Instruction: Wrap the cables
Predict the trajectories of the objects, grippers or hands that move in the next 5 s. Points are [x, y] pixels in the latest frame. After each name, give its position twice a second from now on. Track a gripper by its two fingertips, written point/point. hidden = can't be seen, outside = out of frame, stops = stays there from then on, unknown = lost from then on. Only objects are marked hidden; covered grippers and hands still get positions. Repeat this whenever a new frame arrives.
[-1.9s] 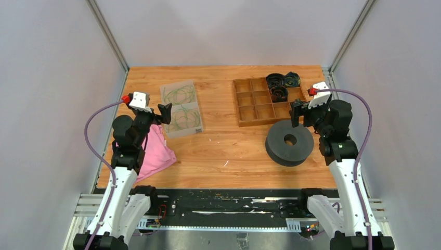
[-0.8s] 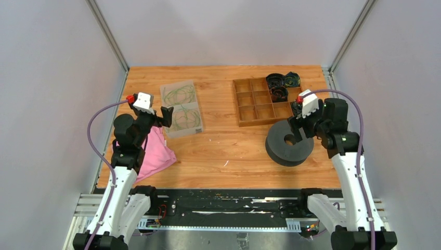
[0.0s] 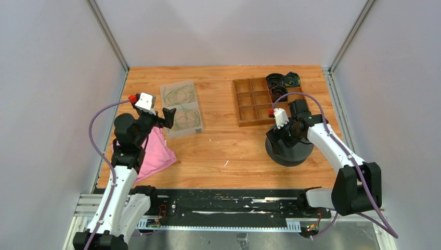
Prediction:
dark grey spool: [289, 143] [283, 145] [260, 147] [244, 146] stops
thin green cable: [183, 119] [183, 119] [183, 119] [183, 119] [183, 119] [183, 119] [183, 117] [180, 104] [183, 118] [174, 118] [161, 106]
robot's left gripper: [155, 101]/[175, 108] [156, 101]/[176, 108] [158, 101]/[177, 108] [160, 104]/[178, 111] [173, 113]/[189, 121] [179, 114]/[192, 117] [188, 115]/[188, 115] [165, 68]/[165, 68] [159, 72]/[159, 72] [153, 78]/[153, 78] [134, 58]/[134, 58]
robot's right gripper: [273, 153]/[287, 142] [271, 154]/[283, 144] [248, 163]/[255, 148] [236, 160]/[242, 142] [246, 156]/[252, 138] [249, 152]/[257, 135] [252, 149]/[261, 133] [255, 146]/[264, 130] [258, 143]/[268, 127] stops

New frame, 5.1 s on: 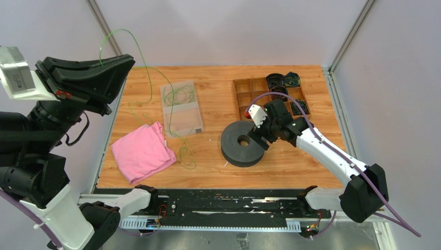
thin green cable: [160, 105] [153, 97] [175, 127] [195, 154] [197, 153] [198, 152] stops
robot's left gripper: [133, 55]/[133, 55] [118, 55]/[118, 55] [191, 126]/[191, 126] [179, 139]/[183, 144] [166, 140]/[173, 154] [165, 121]/[178, 130] [168, 129]/[182, 133] [171, 132]/[183, 135] [181, 136]/[191, 140] [172, 133]/[181, 138] [165, 106]/[175, 113]

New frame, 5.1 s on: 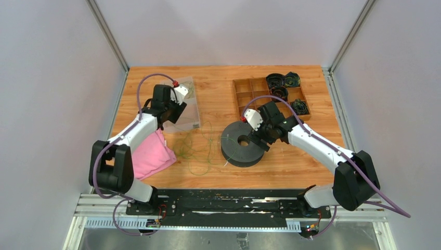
thin green cable: [198, 149] [198, 150] [198, 150] [198, 149] [198, 148] [199, 147] [199, 151] [197, 165] [197, 173] stops
robot's left gripper: [165, 107]/[176, 114] [180, 132]/[191, 139] [183, 138]/[194, 143] [187, 132]/[194, 134] [190, 132]/[194, 133] [192, 135]/[192, 135] [186, 123]/[186, 123] [172, 149]/[172, 150] [171, 139]/[176, 149] [185, 132]/[191, 148] [200, 161]/[199, 172]
robot's right gripper: [262, 145]/[271, 130] [262, 145]/[270, 130] [262, 145]/[271, 130] [262, 145]/[270, 130] [262, 145]/[270, 130] [262, 145]/[270, 130] [262, 144]/[270, 129] [258, 141]/[267, 127] [248, 139]/[257, 126] [257, 135]/[269, 124] [258, 139]/[270, 127]

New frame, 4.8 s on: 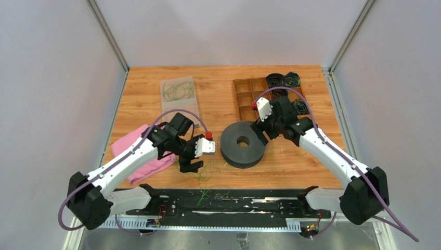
dark grey spool: [243, 145] [243, 145] [243, 145] [241, 145] [237, 146] [231, 147] [227, 148] [228, 148] [228, 147] [233, 141] [247, 132]
thin green cable: [198, 174] [198, 174] [192, 171] [188, 170] stops
robot's left gripper: [199, 155]/[198, 171] [193, 158]/[193, 158] [173, 127]/[173, 127] [181, 140]/[183, 146] [205, 123]/[211, 136] [209, 131]/[213, 137] [208, 133]/[212, 138] [204, 128]/[210, 138] [202, 137]/[208, 149] [203, 135]/[209, 148] [201, 119]/[208, 133]
robot's right gripper: [259, 137]/[271, 125] [258, 142]/[270, 130] [257, 142]/[269, 131] [256, 141]/[269, 133] [249, 144]/[259, 139] [246, 141]/[251, 139] [245, 137]/[248, 136] [248, 133]/[254, 134] [241, 139]/[244, 140] [244, 135]/[245, 135] [255, 126]/[256, 126]

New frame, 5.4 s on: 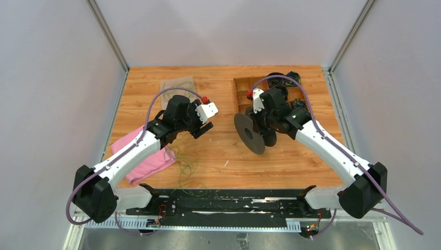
thin green cable: [187, 171] [187, 171] [187, 171] [187, 171] [187, 170] [187, 169] [188, 167] [189, 162] [191, 157] [195, 149] [197, 149]
robot's left gripper: [200, 114]/[208, 128] [199, 115]/[207, 129] [195, 117]/[202, 131] [187, 141]/[188, 157] [183, 142]/[185, 155] [176, 130]/[182, 141] [181, 132]/[187, 139] [187, 134]/[187, 134] [187, 101]/[187, 101] [193, 94]/[193, 94] [195, 92]/[195, 92]
robot's right gripper: [254, 129]/[255, 129] [245, 132]/[251, 129] [241, 130]/[255, 120] [250, 127]/[263, 112] [251, 133]/[262, 117] [252, 135]/[264, 119] [252, 135]/[263, 120] [251, 135]/[262, 119] [234, 115]/[243, 99] [213, 117]/[221, 107] [201, 127]/[205, 120]

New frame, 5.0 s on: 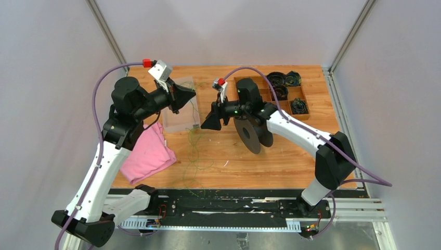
thin green cable: [197, 149] [201, 147] [199, 142] [194, 140] stops
robot's left gripper: [195, 92]/[195, 92] [183, 93]/[183, 93] [162, 97]/[162, 97] [159, 105]/[159, 105] [172, 111]/[182, 124] [204, 105]/[210, 120] [223, 111]/[226, 123] [226, 116]/[226, 116] [216, 118]/[216, 118] [214, 118]/[214, 118] [210, 119]/[210, 119]
robot's right gripper: [201, 127]/[205, 119] [212, 110]/[212, 110] [220, 94]/[220, 93] [223, 92]/[223, 91] [222, 104]/[223, 104] [214, 95]/[214, 95] [210, 95]/[210, 95] [208, 96]/[209, 96] [231, 94]/[240, 89] [265, 125]/[277, 116] [266, 129]/[267, 128]

